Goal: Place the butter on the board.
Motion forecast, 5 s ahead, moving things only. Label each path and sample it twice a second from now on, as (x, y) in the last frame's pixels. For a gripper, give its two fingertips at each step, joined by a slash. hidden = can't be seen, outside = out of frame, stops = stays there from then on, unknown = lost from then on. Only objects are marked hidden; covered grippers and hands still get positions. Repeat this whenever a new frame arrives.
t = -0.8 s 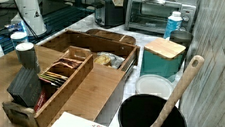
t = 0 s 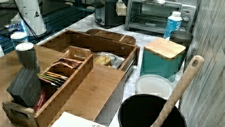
wrapped stick of butter: (121, 8) (113, 15) (106, 22) (98, 28) (97, 30) (98, 30) (96, 30) stops
black robot gripper: (116, 7)/(125, 6) (108, 14)/(117, 14) (101, 22)/(109, 22) (93, 29)/(102, 29) (93, 32)/(101, 32) (93, 33)/(102, 33) (86, 32)/(103, 33) (85, 31)/(101, 33) (85, 31)/(101, 33) (86, 30)/(102, 32) (87, 30)/(103, 31)

